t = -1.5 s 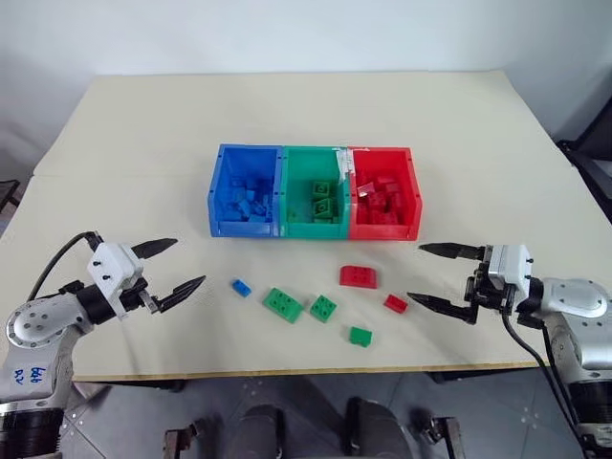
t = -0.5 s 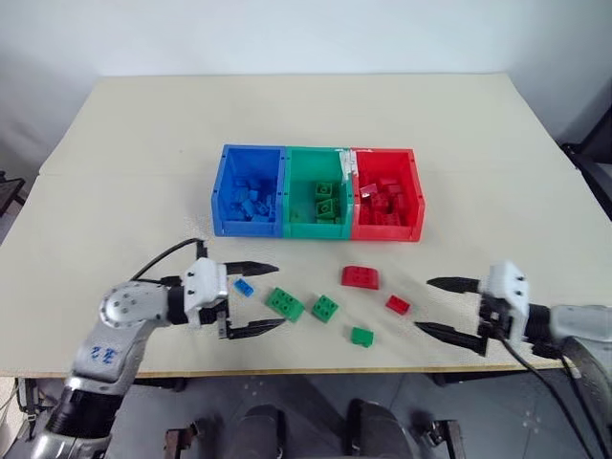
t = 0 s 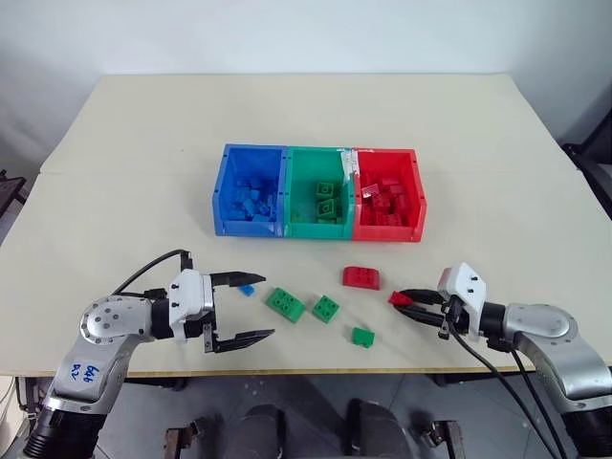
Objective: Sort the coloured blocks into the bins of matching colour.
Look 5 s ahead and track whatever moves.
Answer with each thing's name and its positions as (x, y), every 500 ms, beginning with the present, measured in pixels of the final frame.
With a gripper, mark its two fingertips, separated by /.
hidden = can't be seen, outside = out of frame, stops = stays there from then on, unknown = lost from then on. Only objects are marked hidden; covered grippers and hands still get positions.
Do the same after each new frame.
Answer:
small red block: (400, 299) (392, 258) (384, 217) (372, 200) (375, 201) (374, 199) hidden hidden hidden hidden hidden
large red block: (361, 278) (361, 278) (361, 278) (355, 276) (357, 277) (369, 231) (377, 204) (379, 200) (381, 200) (384, 201) hidden
small green block: (362, 338) (363, 338) (363, 338) (358, 335) (360, 337) (359, 336) (359, 336) (360, 336) (362, 336) (363, 332) (338, 219)
left gripper: (267, 278)/(275, 330) (262, 271)/(272, 322) (257, 265)/(269, 313) (263, 259)/(274, 308) (234, 269)/(249, 314) (226, 256)/(247, 300) (226, 247)/(248, 290) (273, 263)/(284, 313) (261, 287)/(266, 339) (248, 297)/(254, 352) (217, 278)/(236, 324)
right gripper: (399, 292)/(393, 306) (419, 271)/(409, 296) (439, 250)/(424, 286) (435, 253)/(423, 295) (372, 265)/(367, 298) (379, 226)/(368, 247) (397, 174)/(374, 201) (462, 244)/(445, 284) (387, 304)/(384, 354) (363, 321)/(361, 345) (342, 215)/(336, 231)

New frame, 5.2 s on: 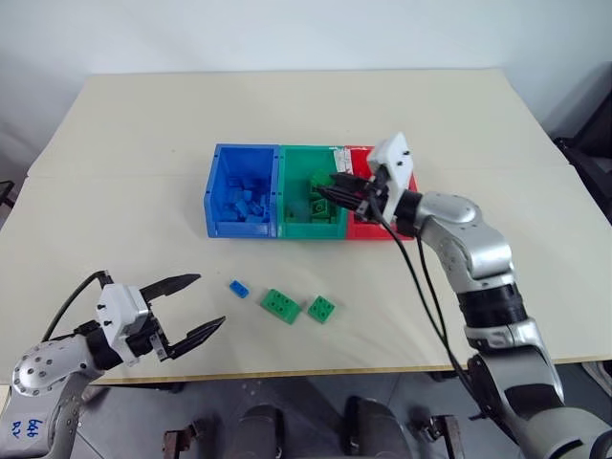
large red block: hidden (382, 199) (377, 198) (374, 198) (375, 199) (374, 199) hidden (366, 199) (370, 199) (375, 200) (380, 200)
small green block: (321, 181) (312, 205) (305, 215) (301, 215) (303, 215) (298, 216) (294, 218) (295, 220) (298, 220) (303, 219) (307, 219)
square green block: (320, 309) (323, 309) (321, 308) (319, 308) (320, 304) (315, 248) (301, 206) (295, 213) (298, 213) (303, 212) (307, 211)
long green block: (280, 306) (284, 305) (281, 306) (278, 306) (279, 305) (275, 306) (273, 307) (274, 307) (276, 307) (281, 308) (291, 287)
left gripper: (201, 275)/(226, 317) (238, 262)/(256, 308) (256, 258)/(270, 306) (241, 272)/(253, 319) (213, 288)/(226, 335) (197, 276)/(218, 318) (177, 270)/(206, 306) (139, 278)/(170, 310) (158, 285)/(180, 314) (228, 291)/(234, 317) (288, 275)/(285, 299)
right gripper: (329, 175)/(317, 189) (386, 223)/(374, 258) (390, 257)/(380, 302) (353, 277)/(344, 321) (324, 287)/(313, 319) (318, 241)/(306, 259) (313, 177)/(294, 205) (358, 228)/(351, 273) (394, 274)/(395, 326) (403, 282)/(399, 334) (415, 278)/(403, 328)

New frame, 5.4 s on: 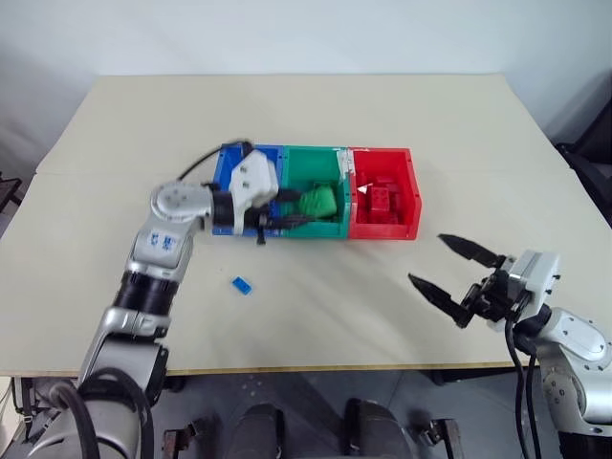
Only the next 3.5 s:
long green block: (318, 202) (304, 182) (294, 191) (298, 191) (301, 191) (302, 191) (301, 191) (291, 191)
small blue block: (242, 285) (237, 287) (236, 287) (238, 287) (240, 286) (249, 265) (244, 189) (236, 196)
left gripper: (305, 194)/(315, 218) (286, 162)/(305, 195) (263, 186)/(280, 222) (252, 227)/(260, 255) (242, 268)/(240, 288) (243, 260)/(243, 270) (233, 186)/(243, 198) (218, 179)/(241, 203)
right gripper: (438, 235)/(408, 273) (427, 231)/(399, 273) (410, 250)/(392, 298) (404, 273)/(395, 323) (398, 296)/(397, 349) (399, 286)/(393, 337) (406, 235)/(382, 277) (403, 233)/(382, 277)

